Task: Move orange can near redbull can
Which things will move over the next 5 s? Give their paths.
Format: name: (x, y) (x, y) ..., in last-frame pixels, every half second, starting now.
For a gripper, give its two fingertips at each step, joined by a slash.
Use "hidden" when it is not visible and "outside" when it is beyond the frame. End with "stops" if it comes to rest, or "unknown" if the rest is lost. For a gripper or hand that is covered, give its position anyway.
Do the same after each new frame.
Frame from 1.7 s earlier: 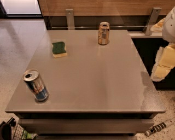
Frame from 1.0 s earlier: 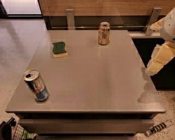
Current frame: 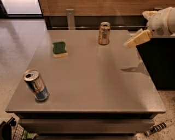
robot gripper: (125, 45)/(143, 13) (115, 40)/(135, 16) (108, 38)/(127, 21) (106, 36)/(124, 21) (102, 33)/(119, 20) (99, 31)/(115, 18) (97, 31)/(113, 20) (96, 32)/(111, 22) (95, 31)/(106, 24) (95, 29)/(102, 25) (96, 29)/(99, 25)

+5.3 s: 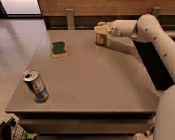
orange can: (101, 33) (102, 32) (108, 27) (110, 30) (111, 32) (98, 45) (83, 57) (76, 65) (75, 72) (77, 75) (77, 75)
robot gripper: (95, 29)/(98, 25) (96, 27)/(99, 23) (101, 22)/(105, 17) (102, 25)/(106, 18) (102, 27)/(107, 20) (87, 40)/(93, 32) (72, 53)/(77, 44) (64, 63)/(70, 53) (63, 71)/(68, 60) (65, 74)/(70, 64) (67, 75)/(71, 64)

